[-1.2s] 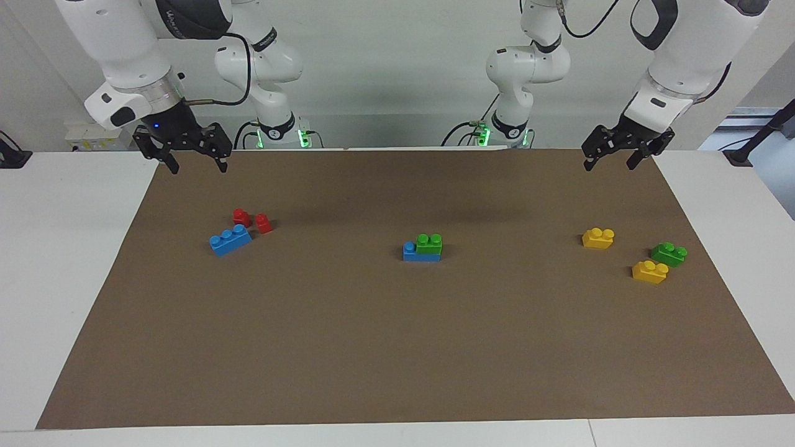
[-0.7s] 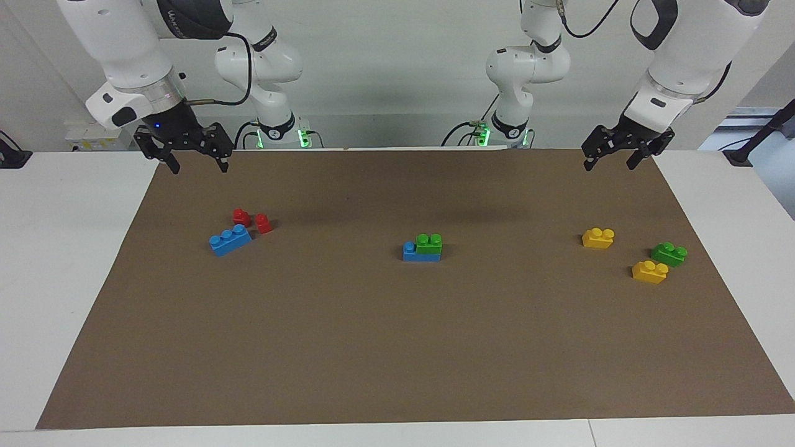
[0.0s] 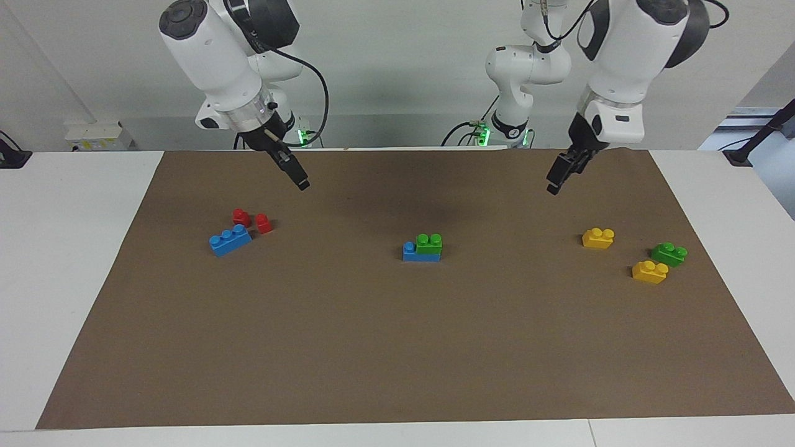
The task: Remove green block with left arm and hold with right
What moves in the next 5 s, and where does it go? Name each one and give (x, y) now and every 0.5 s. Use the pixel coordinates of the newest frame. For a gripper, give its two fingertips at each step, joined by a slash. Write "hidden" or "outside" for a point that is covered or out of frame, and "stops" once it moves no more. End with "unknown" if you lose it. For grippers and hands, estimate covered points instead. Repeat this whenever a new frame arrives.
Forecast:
green block: (429, 243) (429, 243) (429, 243) (429, 243) (429, 243) (429, 243) (429, 243) (429, 243) (435, 240) (489, 225) (564, 228)
long blue block: (421, 252) (421, 252) (421, 252) (421, 252) (421, 252) (421, 252) (421, 252) (422, 253) (424, 254) (395, 260) (322, 272)
robot's left gripper: (557, 190)/(581, 171) (482, 204)/(491, 179) (454, 230)/(452, 203) (452, 245)/(445, 218) (445, 256)/(438, 229) (441, 259)/(433, 232) (440, 260)/(432, 233) (437, 255)/(434, 242) (438, 251)/(436, 241) (491, 227)/(489, 216) (588, 240)/(588, 229)
robot's right gripper: (285, 164)/(303, 185) (348, 198)/(356, 225) (383, 219)/(386, 245) (393, 232)/(396, 258) (400, 237)/(403, 263) (407, 241)/(410, 266) (412, 249)/(413, 258) (411, 250)/(412, 260) (411, 251)/(412, 261) (401, 255)/(403, 265) (290, 272)/(292, 282)

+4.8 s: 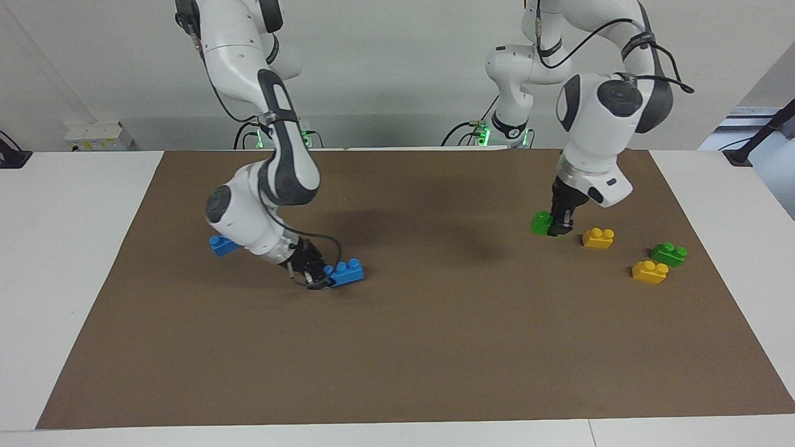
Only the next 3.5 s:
green block: (545, 223) (593, 235) (606, 279) (606, 293) stops
long blue block: (344, 273) (288, 270) (255, 268) stops
robot's left gripper: (549, 234)/(549, 223) (615, 261)/(615, 250) (616, 296)/(617, 286) (613, 307)/(616, 293) (619, 309)/(626, 284) (635, 263)/(658, 244) (627, 189)/(664, 181) (617, 169)/(657, 165)
robot's right gripper: (337, 272)/(339, 282) (261, 270)/(262, 280) (240, 268)/(241, 279) (243, 265)/(244, 280) (233, 250)/(241, 276) (190, 206)/(223, 215) (171, 167)/(213, 170) (171, 170)/(214, 174)

